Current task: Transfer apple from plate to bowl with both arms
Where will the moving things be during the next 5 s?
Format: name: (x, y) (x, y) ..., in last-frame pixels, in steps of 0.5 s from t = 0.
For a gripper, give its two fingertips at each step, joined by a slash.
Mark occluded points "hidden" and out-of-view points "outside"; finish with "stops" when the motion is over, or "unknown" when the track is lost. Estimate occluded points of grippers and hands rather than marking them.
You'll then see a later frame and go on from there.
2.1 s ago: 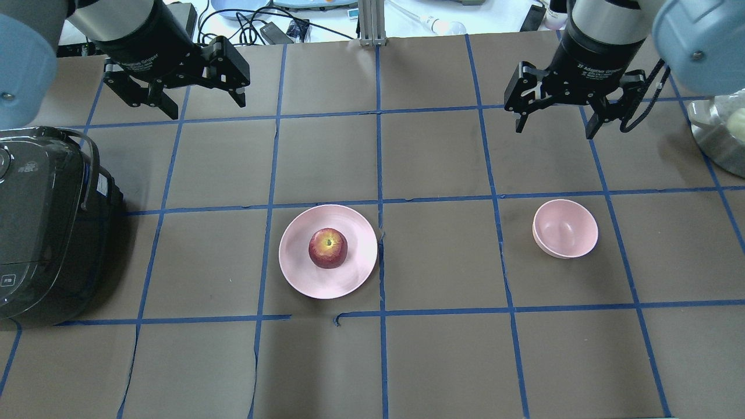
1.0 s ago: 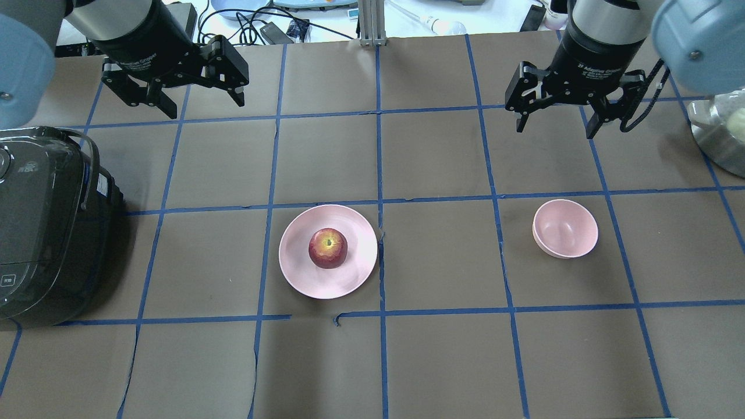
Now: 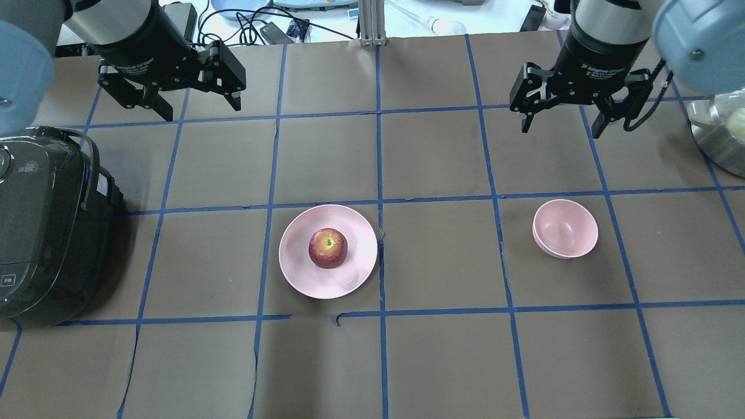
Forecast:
robot's left gripper: (173, 115)/(236, 105) (168, 114)/(231, 105) (168, 115)/(231, 106) (167, 113)/(231, 104) (167, 112)/(230, 103) (168, 112)/(231, 103) (172, 116)/(235, 106) (210, 132)/(269, 123) (260, 175)/(312, 167) (285, 215)/(332, 207) (302, 233)/(346, 228)
robot's right gripper: (526, 128)/(589, 134) (525, 125)/(589, 131) (525, 125)/(589, 131) (526, 132)/(590, 138) (524, 134)/(588, 141) (523, 136)/(587, 142) (524, 135)/(588, 142) (527, 136)/(589, 143) (576, 140)/(633, 144) (583, 167)/(628, 160) (571, 204)/(611, 196)

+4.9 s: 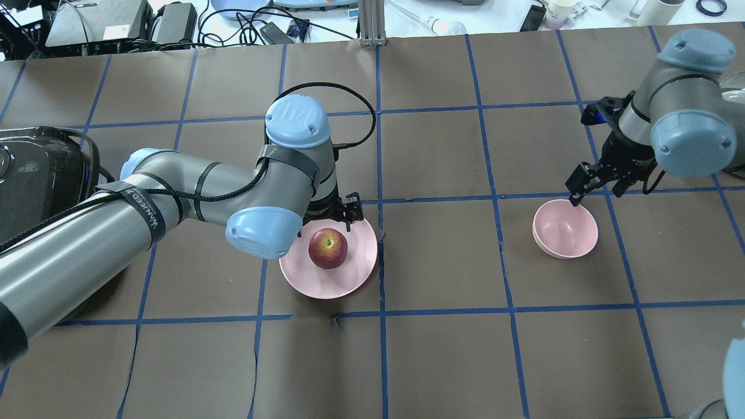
red apple: (328, 248) (328, 248) (328, 248) (332, 233) (334, 210) (335, 187) (338, 178) (350, 186) (378, 203) (418, 215) (435, 223)
small pink bowl: (565, 228) (565, 228) (565, 228) (559, 220) (521, 216) (470, 214) (442, 221) (441, 227) stops
robot's left gripper: (301, 232)/(346, 226) (304, 247)/(348, 244) (309, 254)/(348, 251) (313, 241)/(349, 239) (314, 208)/(352, 204) (315, 182)/(354, 176) (316, 182)/(355, 175) (323, 190)/(361, 180) (360, 212)/(395, 195) (406, 230)/(437, 209) (418, 235)/(449, 214)
robot's right gripper: (573, 200)/(612, 192) (563, 221)/(601, 214) (564, 227)/(594, 221) (578, 222)/(580, 222) (547, 203)/(549, 203) (479, 210)/(481, 210) (462, 228)/(466, 229) (455, 216)/(479, 219) (488, 170)/(532, 173) (558, 145)/(607, 145) (566, 145)/(615, 145)

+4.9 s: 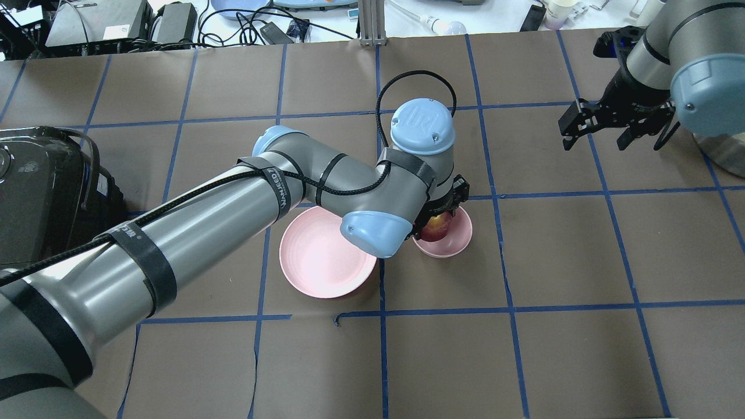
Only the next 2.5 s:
robot's left gripper: (417, 234)/(448, 214) (418, 237)/(449, 217) (413, 226)/(452, 205) (368, 192)/(416, 178) (292, 177)/(352, 173) (207, 153)/(269, 146)
robot's right gripper: (566, 145)/(615, 145) (569, 141)/(619, 141) (572, 135)/(623, 135) (570, 116)/(625, 120) (534, 121)/(594, 129) (516, 134)/(578, 147)

